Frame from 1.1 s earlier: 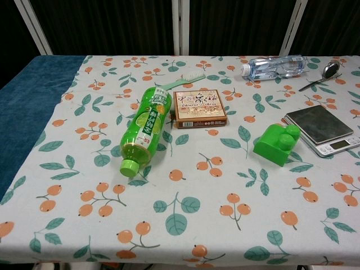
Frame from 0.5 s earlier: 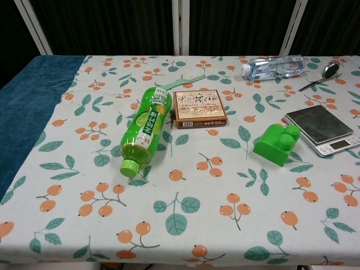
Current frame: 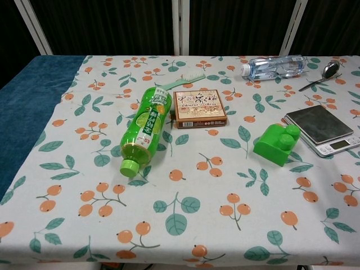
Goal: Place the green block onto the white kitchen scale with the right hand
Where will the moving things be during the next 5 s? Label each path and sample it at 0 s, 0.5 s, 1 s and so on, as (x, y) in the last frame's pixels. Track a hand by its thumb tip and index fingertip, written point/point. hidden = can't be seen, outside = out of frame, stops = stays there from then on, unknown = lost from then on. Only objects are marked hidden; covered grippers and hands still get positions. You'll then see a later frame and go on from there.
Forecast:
green toy block: (277, 145) (277, 145) (277, 145) (277, 145) (277, 145) (276, 144) (278, 136) (299, 109) (325, 107) (329, 115) (328, 117)
silver and black robot hand: outside (359, 169)/(332, 141) (359, 179)/(325, 147) (359, 180)/(322, 150) (351, 171)/(310, 127) (309, 161)/(269, 111) (288, 152)/(251, 111) (306, 126)/(279, 95) (331, 123)/(309, 96) (340, 130)/(310, 87) outside

